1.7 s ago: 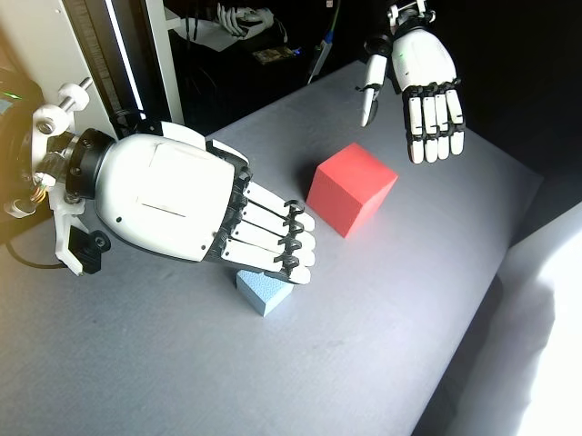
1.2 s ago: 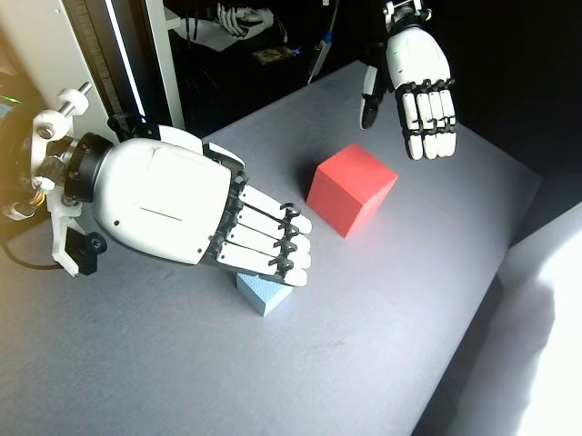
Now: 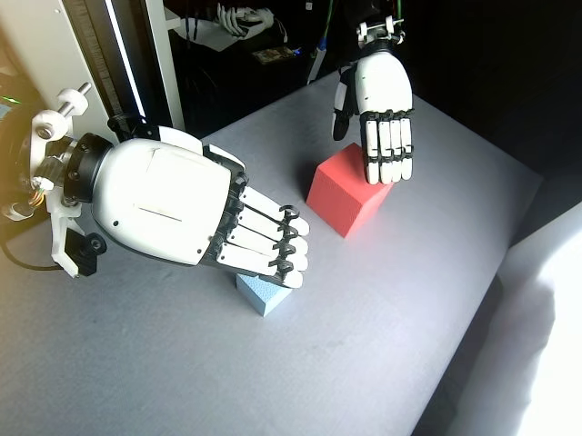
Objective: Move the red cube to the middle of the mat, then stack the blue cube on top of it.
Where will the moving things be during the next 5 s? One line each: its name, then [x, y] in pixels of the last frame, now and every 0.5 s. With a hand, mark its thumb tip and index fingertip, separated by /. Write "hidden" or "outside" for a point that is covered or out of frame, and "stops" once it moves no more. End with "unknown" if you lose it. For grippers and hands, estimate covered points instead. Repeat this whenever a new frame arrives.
red cube: [351, 189] [351, 189] [352, 190] [353, 191] [354, 193] [349, 190] [345, 188] [340, 185] [348, 189] [333, 197] [331, 205]
left robot hand: [246, 173]/[307, 229] [246, 173]/[310, 227] [246, 173]/[312, 226] [247, 173]/[313, 225] [247, 173]/[315, 224] [247, 173]/[314, 225] [247, 173]/[313, 225] [247, 173]/[312, 226] [249, 173]/[314, 228] [251, 178]/[312, 243] [258, 186]/[313, 254]
right robot hand: [337, 140]/[373, 183] [337, 145]/[377, 191] [340, 151]/[380, 198] [343, 158]/[381, 205] [346, 164]/[383, 213] [340, 161]/[378, 211] [334, 158]/[374, 209] [331, 154]/[372, 207] [338, 154]/[386, 209] [325, 165]/[368, 219] [322, 174]/[364, 228]

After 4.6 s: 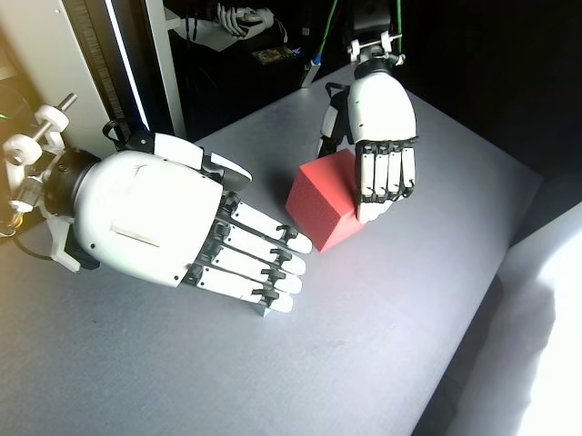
red cube: [329, 199] [331, 206] [329, 212] [328, 214] [327, 215] [324, 215] stops
left robot hand: [251, 180]/[311, 247] [259, 187]/[314, 256] [265, 188]/[316, 261] [263, 189]/[308, 259] [269, 195]/[311, 264] [270, 203]/[312, 273] [271, 211]/[313, 282] [269, 212]/[311, 282] [267, 209]/[319, 280] [260, 232]/[321, 274] [267, 239]/[324, 277]
right robot hand: [321, 168]/[363, 222] [322, 176]/[365, 230] [320, 181]/[365, 236] [319, 183]/[367, 238] [316, 184]/[374, 236] [310, 185]/[370, 236] [303, 185]/[366, 236] [292, 179]/[373, 236] [303, 163]/[400, 221] [345, 142]/[425, 197] [351, 122]/[402, 183]

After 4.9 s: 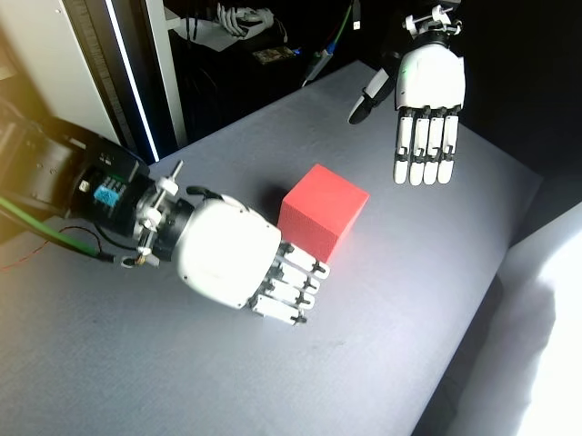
left robot hand: [266, 236]/[326, 274] [274, 249]/[320, 289] [269, 251]/[315, 291] [264, 253]/[309, 293] [260, 255]/[305, 295] [261, 256]/[307, 297] [258, 259]/[305, 299] [251, 263]/[298, 301] [246, 267]/[291, 303] [247, 266]/[290, 302] [258, 250]/[300, 283]
right robot hand: [350, 123]/[399, 183] [355, 119]/[411, 179] [351, 115]/[402, 171] [348, 111]/[394, 163] [344, 107]/[385, 156] [340, 106]/[375, 154] [335, 105]/[366, 154] [330, 104]/[359, 154] [328, 105]/[355, 155] [329, 107]/[355, 157] [331, 108]/[355, 158]

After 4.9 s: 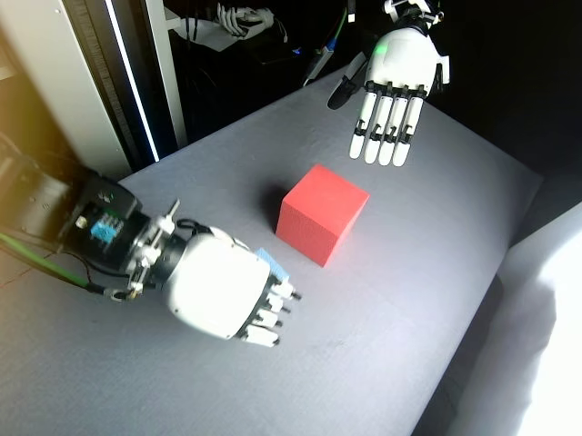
light blue cube: [260, 279] hidden hidden hidden hidden hidden hidden hidden hidden [338, 183] [338, 183]
left robot hand: [248, 261]/[290, 297] [298, 207]/[340, 228] [341, 152]/[382, 161] [327, 138]/[368, 150] [328, 158]/[371, 170] [327, 163]/[371, 174] [326, 164]/[374, 175] [325, 164]/[378, 176] [320, 162]/[403, 179] [322, 163]/[412, 189] [250, 192]/[350, 224]
right robot hand: [330, 108]/[354, 158] [334, 109]/[361, 158] [337, 109]/[367, 158] [338, 109]/[367, 158] [342, 111]/[371, 159] [355, 114]/[386, 163] [353, 114]/[385, 162] [350, 113]/[385, 162] [347, 113]/[379, 163] [343, 113]/[374, 163] [342, 113]/[377, 163]

